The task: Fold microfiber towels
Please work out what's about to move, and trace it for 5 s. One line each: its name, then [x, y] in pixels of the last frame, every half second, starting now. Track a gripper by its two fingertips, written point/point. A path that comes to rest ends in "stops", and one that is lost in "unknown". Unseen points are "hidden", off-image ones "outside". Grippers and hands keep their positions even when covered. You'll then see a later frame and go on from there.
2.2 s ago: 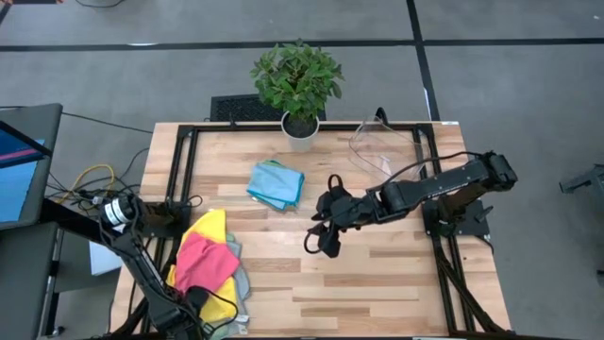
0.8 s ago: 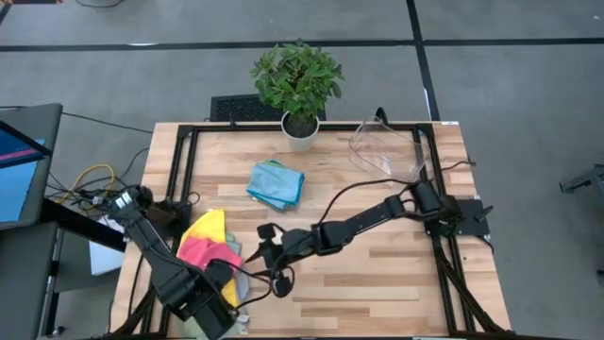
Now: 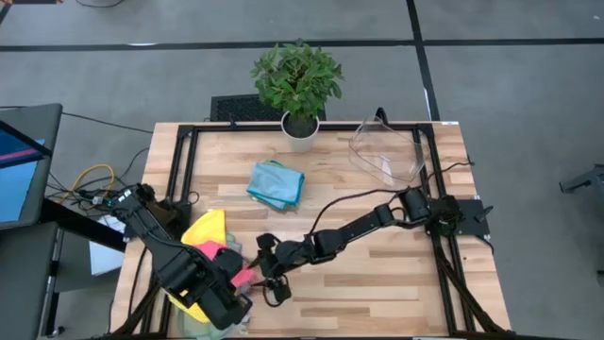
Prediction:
pink microfiber towel: [222, 264] [228, 264] [232, 264] [263, 254] [312, 231] [324, 214] [360, 244] [350, 239] [340, 233] [331, 229] [330, 229]
robot's left gripper: [226, 295]/[226, 295] [228, 293]/[228, 293] [228, 293]/[228, 293] [238, 281]/[238, 281] [260, 238]/[260, 238] [265, 227]/[265, 227] [261, 245]/[261, 245] [298, 240]/[301, 248] [315, 237]/[323, 251] [316, 225]/[324, 238] [318, 231]/[327, 244]
robot's right gripper: [252, 286]/[247, 269] [253, 282]/[250, 266] [258, 272]/[258, 271] [294, 232]/[294, 232] [346, 202]/[347, 202] [362, 199]/[362, 199] [376, 230]/[376, 230] [364, 223]/[364, 223] [350, 212]/[350, 212] [343, 208]/[343, 208] [339, 209]/[339, 208]

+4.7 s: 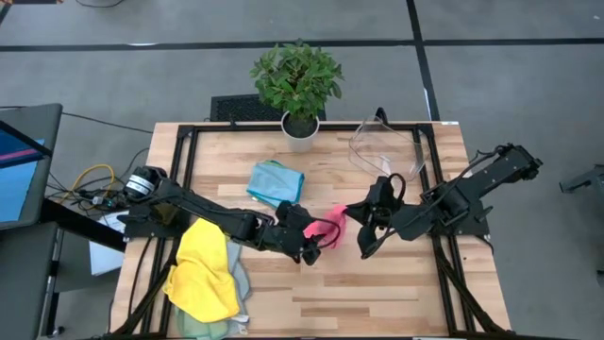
robot's left gripper: [316, 220]/[325, 233] [320, 234]/[328, 247] [324, 253]/[330, 267] [326, 252]/[333, 266] [331, 234]/[338, 249] [330, 233]/[337, 248] [331, 233]/[337, 248] [328, 237]/[334, 252] [328, 239]/[334, 254] [333, 243]/[336, 253] [335, 247]/[335, 248]

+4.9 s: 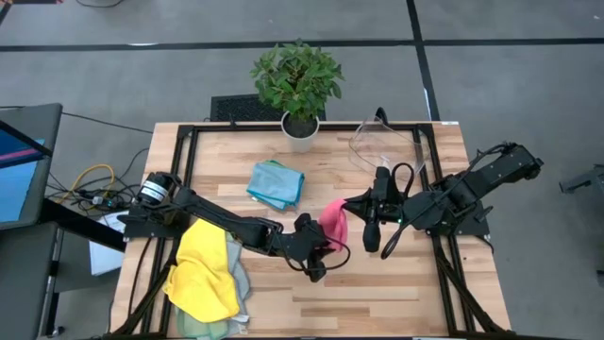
pink microfiber towel: [332, 224] [331, 250] [330, 276] [326, 296] [309, 294] [302, 274] [302, 263] stops
robot's left gripper: [334, 245]/[335, 248] [320, 254]/[320, 254] [288, 258]/[288, 258] [269, 298]/[269, 298] [254, 281]/[254, 281] [254, 242]/[254, 242] [253, 237]/[253, 237] [261, 254]/[261, 254] [262, 260]/[262, 260] [263, 268]/[263, 268] [266, 274]/[266, 274]
robot's right gripper: [339, 204]/[339, 203] [347, 205]/[347, 204] [368, 247]/[368, 246] [380, 294]/[381, 293] [357, 282]/[358, 281] [343, 239]/[343, 238] [343, 236]/[343, 235] [340, 248]/[340, 247] [344, 254]/[344, 253] [344, 265]/[344, 264] [343, 271]/[344, 270]

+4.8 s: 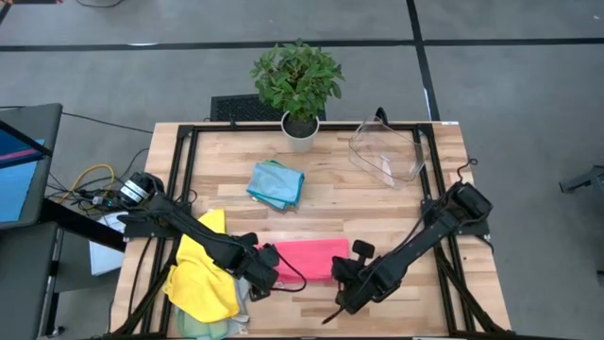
robot's left gripper: [263, 270]/[263, 270] [267, 274]/[267, 274] [262, 280]/[263, 289] [265, 265]/[269, 279] [272, 255]/[280, 266] [273, 245]/[277, 257] [266, 241]/[271, 252] [269, 239]/[273, 251] [279, 243]/[285, 254] [289, 258]/[294, 268] [292, 263]/[296, 269]
robot's right gripper: [342, 271]/[342, 270] [343, 272]/[344, 271] [345, 277]/[347, 271] [362, 290]/[364, 277] [346, 268]/[352, 255] [345, 261]/[345, 247] [342, 248]/[341, 234] [342, 248]/[341, 239] [349, 247]/[349, 246] [341, 253]/[341, 251] [326, 258]/[326, 257]

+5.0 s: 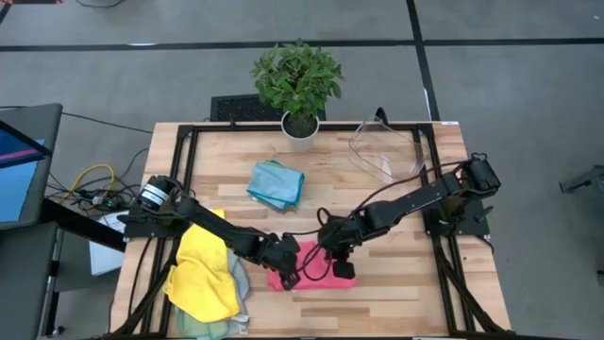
pink microfiber towel: [311, 265] [305, 265] [299, 265] [297, 265] [300, 263] [297, 259] [294, 258] [294, 258] [293, 258] [291, 257] [288, 256]
robot's left gripper: [292, 263]/[296, 269] [296, 261]/[299, 266] [275, 259]/[275, 260] [278, 261]/[278, 261] [296, 256]/[296, 256] [297, 257]/[297, 257] [277, 256]/[277, 256] [275, 257]/[275, 257] [277, 260]/[277, 260] [272, 259]/[272, 259] [264, 268]/[264, 268]
robot's right gripper: [326, 258]/[326, 257] [314, 255]/[314, 254] [308, 255]/[308, 254] [302, 254]/[302, 254] [301, 254]/[301, 253] [299, 250]/[299, 249] [295, 250]/[295, 249] [289, 252]/[289, 251] [286, 253]/[287, 248] [283, 257]/[283, 244] [304, 269]/[304, 254]

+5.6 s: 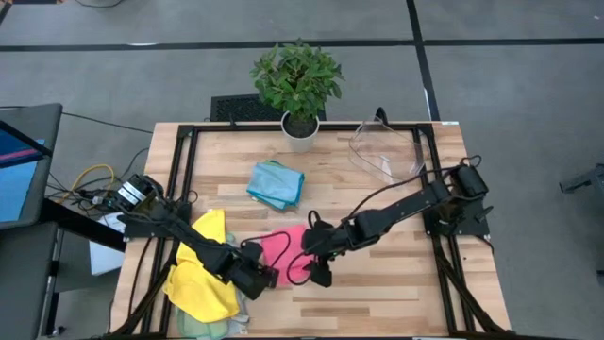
pink microfiber towel: [286, 256] [287, 256] [287, 256] [288, 257] [288, 258] [290, 260] [293, 262] [294, 266] stops
robot's left gripper: [260, 271]/[273, 275] [270, 272]/[281, 273] [266, 274]/[277, 274] [271, 273]/[283, 272] [274, 274]/[276, 274] [282, 277]/[283, 277] [288, 277]/[288, 277] [290, 285]/[290, 285] [294, 290]/[295, 290] [292, 297]/[297, 298] [290, 299]/[297, 301]

